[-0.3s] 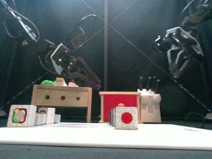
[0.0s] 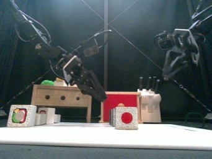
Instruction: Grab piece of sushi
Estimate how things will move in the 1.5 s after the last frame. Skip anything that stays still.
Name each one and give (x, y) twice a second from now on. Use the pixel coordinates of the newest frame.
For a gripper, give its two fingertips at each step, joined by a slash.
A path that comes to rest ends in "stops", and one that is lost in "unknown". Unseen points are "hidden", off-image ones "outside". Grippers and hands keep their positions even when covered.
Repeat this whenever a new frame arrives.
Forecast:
left gripper: (106, 99)/(103, 101) (110, 111)/(107, 112) (116, 118)/(113, 117) (116, 119)/(113, 118)
right gripper: (167, 80)/(164, 79) (169, 91)/(166, 90) (171, 94)/(168, 93) (172, 98)/(170, 97)

